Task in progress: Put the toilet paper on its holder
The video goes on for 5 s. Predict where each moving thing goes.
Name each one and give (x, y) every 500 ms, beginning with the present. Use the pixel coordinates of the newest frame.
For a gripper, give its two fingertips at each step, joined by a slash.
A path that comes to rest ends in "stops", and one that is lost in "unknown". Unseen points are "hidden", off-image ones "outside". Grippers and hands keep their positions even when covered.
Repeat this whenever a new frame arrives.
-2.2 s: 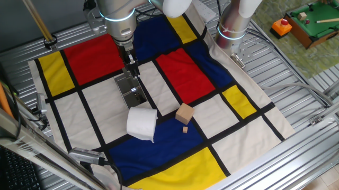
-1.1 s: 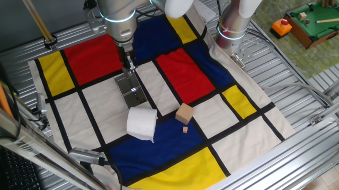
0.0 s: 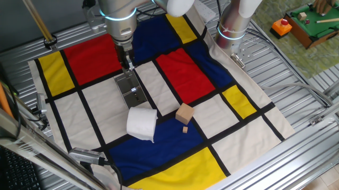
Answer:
gripper: (128, 71)/(128, 71) (128, 71)/(128, 71) (127, 71)/(127, 71) (127, 75)/(127, 75) (129, 76)/(129, 76) (129, 76)/(129, 76) (129, 77)/(129, 77) (130, 79)/(130, 79) (131, 84)/(131, 84) (135, 90)/(135, 90) (138, 97)/(138, 97)

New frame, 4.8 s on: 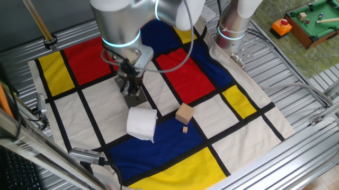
gripper: (137, 94)/(137, 94) (141, 98)/(141, 98) (139, 103)/(139, 103) (139, 104)/(139, 104) (139, 105)/(139, 105) (139, 104)/(139, 104) (139, 104)/(139, 104) (140, 108)/(140, 108) (144, 112)/(144, 112) (145, 113)/(144, 116) (147, 108)/(143, 120)

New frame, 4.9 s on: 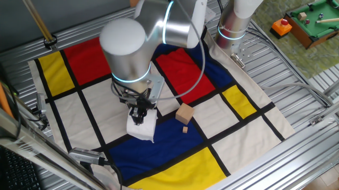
gripper: (147, 108)/(143, 120) (150, 103)/(143, 120) (149, 104)/(143, 120) (151, 100)/(141, 122) (152, 101)/(143, 123) (154, 101)/(145, 122) (150, 102)/(141, 123) (149, 103)/(140, 124) (149, 105)/(140, 126) (148, 108)/(142, 125) (148, 108)/(142, 125)

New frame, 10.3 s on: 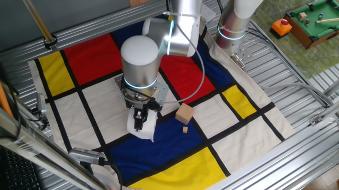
white toilet paper roll: (142, 122) (142, 122) (142, 123) (142, 123) (143, 123) (143, 122) (144, 119) (144, 118) (145, 118) (144, 114) (143, 110)
gripper: (147, 108)/(141, 128) (147, 108)/(141, 129) (147, 110)/(141, 127) (147, 110)/(140, 127) (149, 110)/(140, 127) (151, 109)/(139, 124) (152, 108)/(138, 121) (152, 107)/(137, 120) (153, 107)/(137, 119) (153, 103)/(136, 114) (152, 100)/(134, 109)

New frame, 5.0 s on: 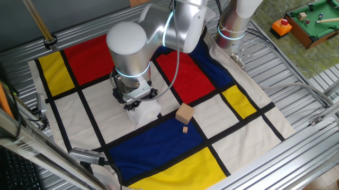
gripper: (152, 100)/(134, 109) (151, 100)/(133, 109) (151, 98)/(133, 107) (150, 98)/(132, 106) (150, 97)/(132, 105) (149, 97)/(131, 105) stops

